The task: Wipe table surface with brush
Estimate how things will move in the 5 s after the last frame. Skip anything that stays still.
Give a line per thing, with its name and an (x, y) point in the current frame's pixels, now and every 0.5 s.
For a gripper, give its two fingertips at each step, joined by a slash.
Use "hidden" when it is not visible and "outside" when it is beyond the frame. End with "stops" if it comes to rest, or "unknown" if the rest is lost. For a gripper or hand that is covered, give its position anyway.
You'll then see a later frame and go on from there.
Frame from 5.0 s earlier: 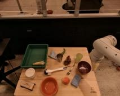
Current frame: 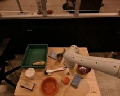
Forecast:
robot's right gripper: (72, 75)/(64, 64) (70, 75)/(63, 64) (69, 76)/(62, 66) (70, 76)/(62, 67) (70, 77)/(62, 68) (69, 77)/(62, 67) (68, 75)/(61, 65) (64, 74)/(57, 65) (63, 75)/(56, 65) (63, 75)/(55, 66) (63, 75)/(55, 67)

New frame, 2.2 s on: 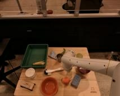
robot's right gripper: (69, 77)/(62, 68) (69, 76)/(62, 66) (66, 74)/(59, 65) (64, 74)/(56, 65) (63, 75)/(56, 66) (63, 75)/(56, 66) (62, 74)/(56, 68) (60, 71)/(59, 70) (59, 71)/(59, 71) (59, 70)/(59, 70) (60, 69)/(59, 69)

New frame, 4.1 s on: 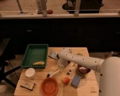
robot's right gripper: (59, 71)/(59, 70) (60, 70)/(59, 70) (60, 69)/(59, 68) (60, 68)/(59, 67) (60, 67)/(59, 66) (60, 69)/(59, 68) (60, 69)/(60, 68) (60, 69)/(60, 68) (60, 69)/(59, 68) stops

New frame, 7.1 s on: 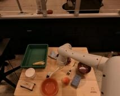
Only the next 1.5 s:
white dish brush: (55, 71) (56, 70) (56, 68) (57, 67)
robot's right gripper: (58, 69)/(58, 69) (59, 68)/(59, 68) (62, 68)/(62, 67) (62, 65)/(62, 64)

